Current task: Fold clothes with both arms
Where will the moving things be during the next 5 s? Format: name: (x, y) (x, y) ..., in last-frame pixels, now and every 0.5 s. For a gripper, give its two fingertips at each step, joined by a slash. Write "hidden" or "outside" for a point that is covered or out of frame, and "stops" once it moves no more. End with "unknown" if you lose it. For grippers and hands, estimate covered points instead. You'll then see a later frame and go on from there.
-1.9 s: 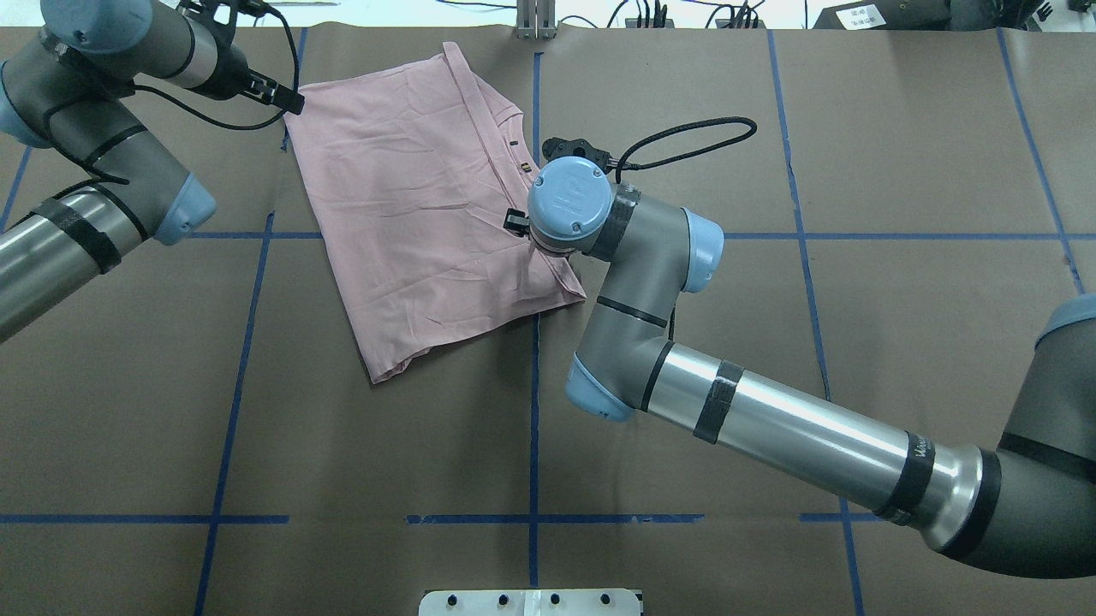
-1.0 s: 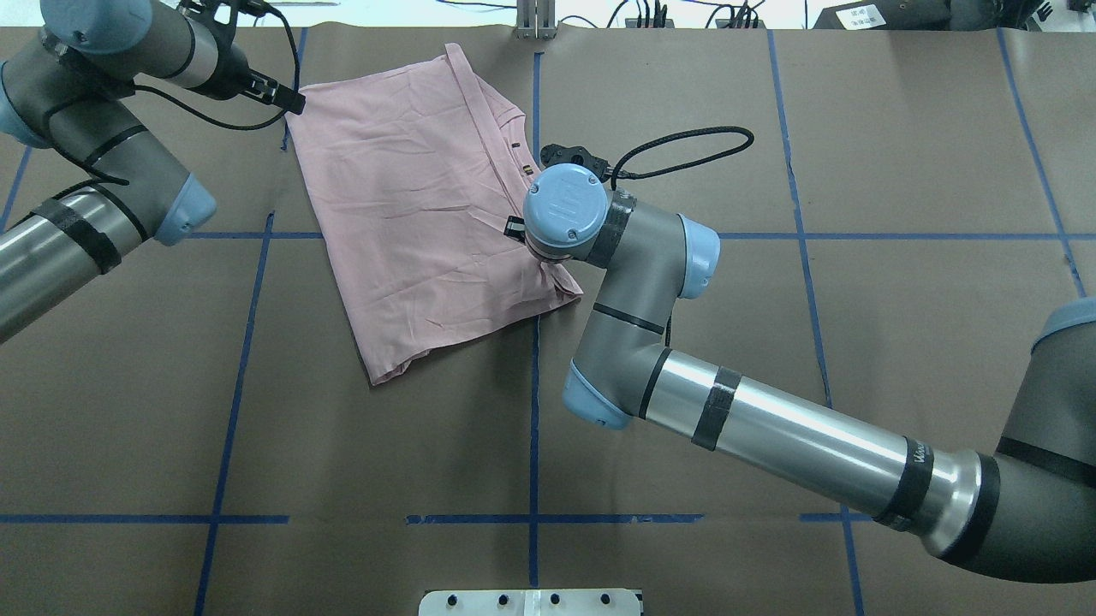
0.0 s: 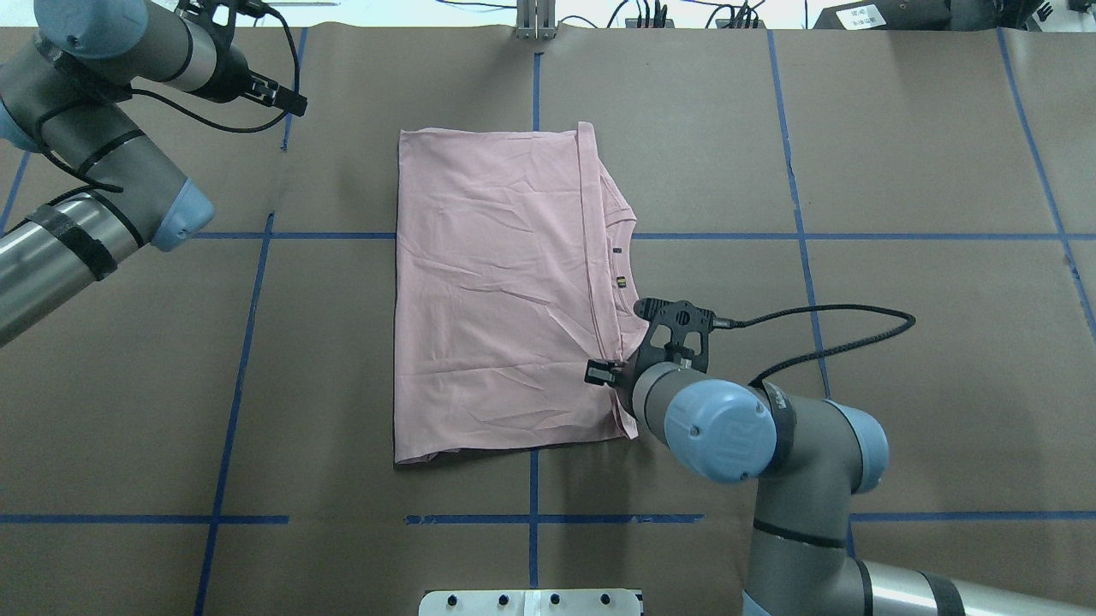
pink shirt: (510, 293) (515, 302) (520, 311) stops
robot's left gripper: (252, 86)/(304, 109) (257, 86)/(309, 108) (287, 129)/(340, 146) (350, 294)/(408, 303) (389, 425)/(448, 425) (389, 455)/(434, 454) (389, 470)/(433, 469) (395, 474)/(430, 474) (403, 475)/(424, 474) (415, 474)/(416, 474) (419, 473)/(420, 473)
robot's right gripper: (615, 367)/(617, 367) (623, 410)/(629, 411) (638, 426)/(690, 431) (639, 431)/(705, 436) (637, 430)/(703, 436) (637, 429)/(703, 435) (638, 428)/(704, 434) (638, 428)/(704, 434) (638, 429)/(704, 435) (631, 431)/(697, 439) (585, 431)/(642, 456)

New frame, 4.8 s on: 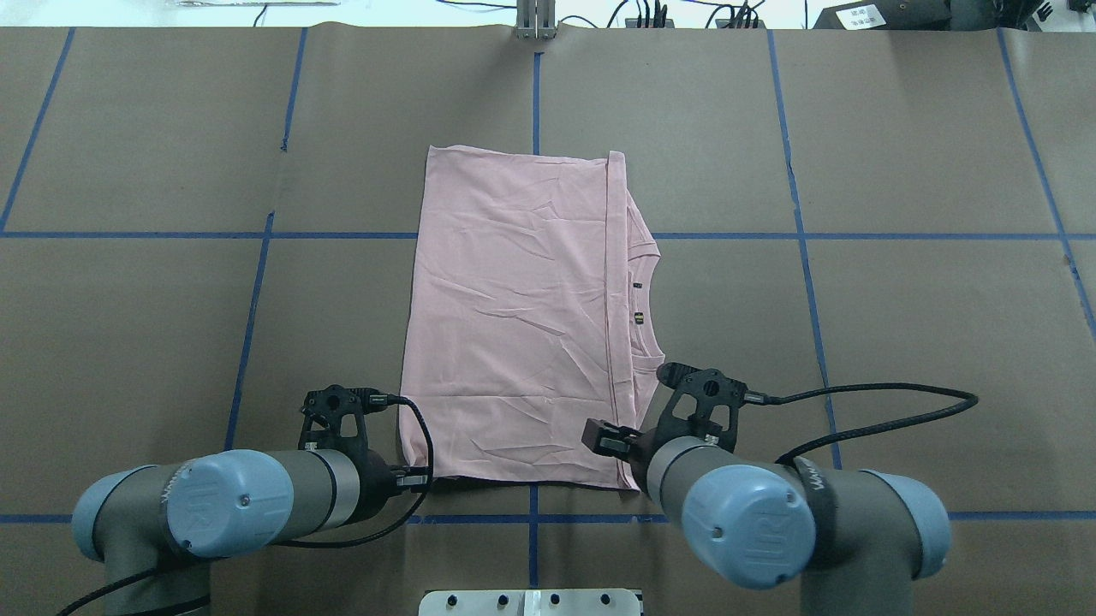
pink shirt: (524, 318) (524, 318) (524, 318) (524, 318) (524, 318) (525, 318) (527, 319) (525, 332) (519, 364) (516, 388) (513, 363)
robot's left gripper: (417, 473)/(418, 473) (420, 473)/(421, 473) (421, 472)/(422, 472) (421, 472)/(422, 472) (421, 472)/(422, 472) (421, 473)/(422, 473) (422, 474)/(423, 474) (425, 478)/(425, 478) (405, 518)/(406, 518) (405, 520)/(406, 520) (402, 444)/(403, 444)
robot's right gripper: (605, 430)/(669, 447) (589, 432)/(635, 458) (592, 436)/(635, 461) (589, 443)/(627, 466) (589, 456)/(622, 476) (593, 459)/(620, 475) (605, 463)/(606, 464) (603, 458)/(604, 459) (615, 459)/(617, 460) (631, 467)/(633, 468) (598, 387)/(600, 388)

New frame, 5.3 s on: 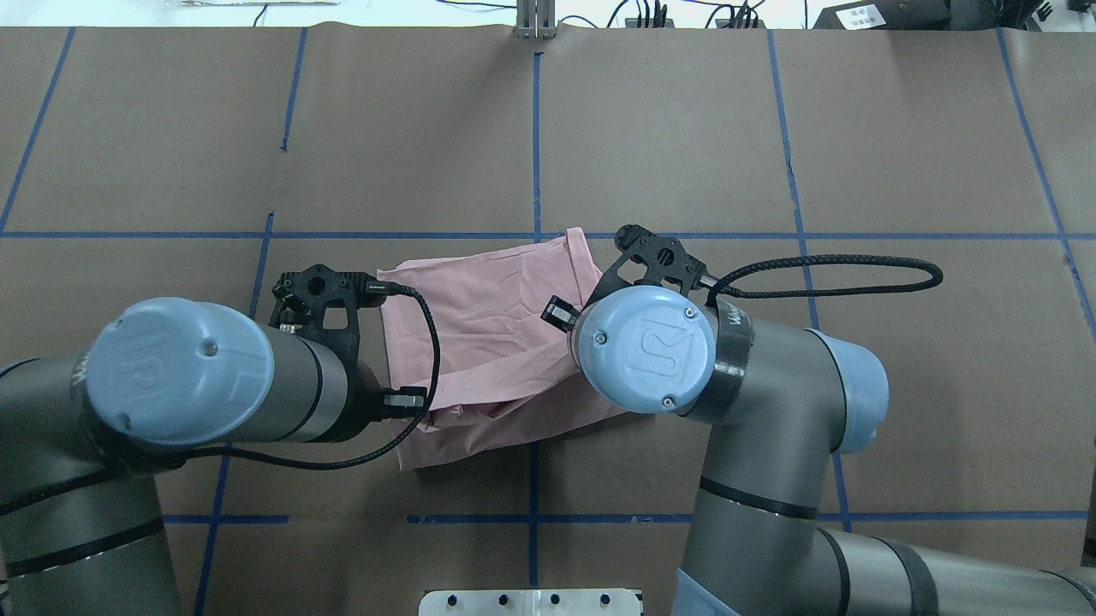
robot's left gripper: (394, 405)/(395, 405) (371, 287)/(376, 288) (297, 181)/(350, 192) (269, 161)/(336, 181) (72, 105)/(136, 146) outside outside outside outside outside outside
robot's right gripper: (590, 337)/(591, 338) (558, 254)/(562, 256) (553, 158)/(604, 175) (598, 137)/(660, 152) (843, 133)/(911, 129) outside outside outside outside outside outside

